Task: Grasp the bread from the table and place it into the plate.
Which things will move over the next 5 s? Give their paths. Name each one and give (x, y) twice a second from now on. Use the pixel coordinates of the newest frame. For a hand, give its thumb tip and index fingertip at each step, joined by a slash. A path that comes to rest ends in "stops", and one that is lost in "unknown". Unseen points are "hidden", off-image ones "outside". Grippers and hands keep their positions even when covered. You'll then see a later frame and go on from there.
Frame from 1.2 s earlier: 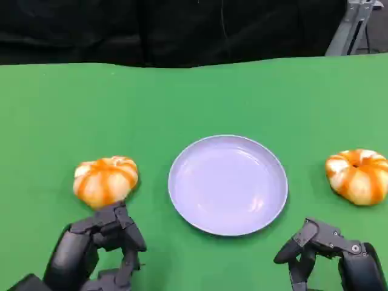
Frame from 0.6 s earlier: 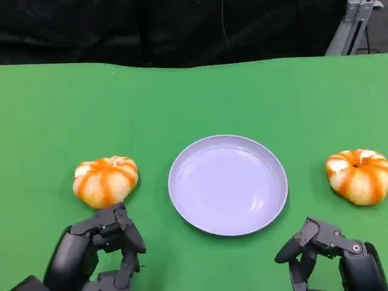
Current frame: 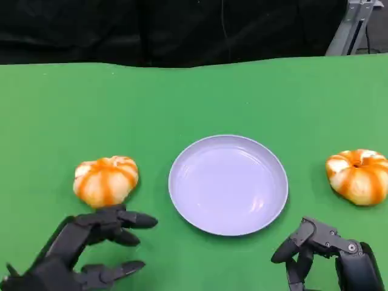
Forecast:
orange-striped bread roll: (105, 182) (105, 182) (105, 182) (110, 176) (118, 164) (131, 148) (193, 144) (218, 162) (225, 181) (226, 187) (226, 187)
left robot hand: (144, 264)/(158, 222) (125, 232)/(142, 171) (122, 211)/(130, 160) (125, 197)/(130, 156) (132, 184)/(139, 155) (146, 167)/(150, 140) (203, 166)/(212, 135) (217, 183)/(239, 149) (217, 194)/(250, 149) (216, 190)/(243, 127) (215, 187)/(230, 124)

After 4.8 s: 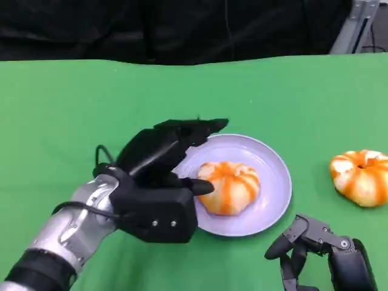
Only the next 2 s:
left robot hand: (214, 188)/(229, 121) (190, 185)/(207, 141) (148, 192)/(166, 176) (138, 213)/(154, 205) (128, 234)/(142, 235)
right robot hand: (284, 256)/(265, 257) (284, 256)/(264, 258) (284, 257)/(265, 258) (289, 255)/(270, 256) (293, 254)/(275, 255)

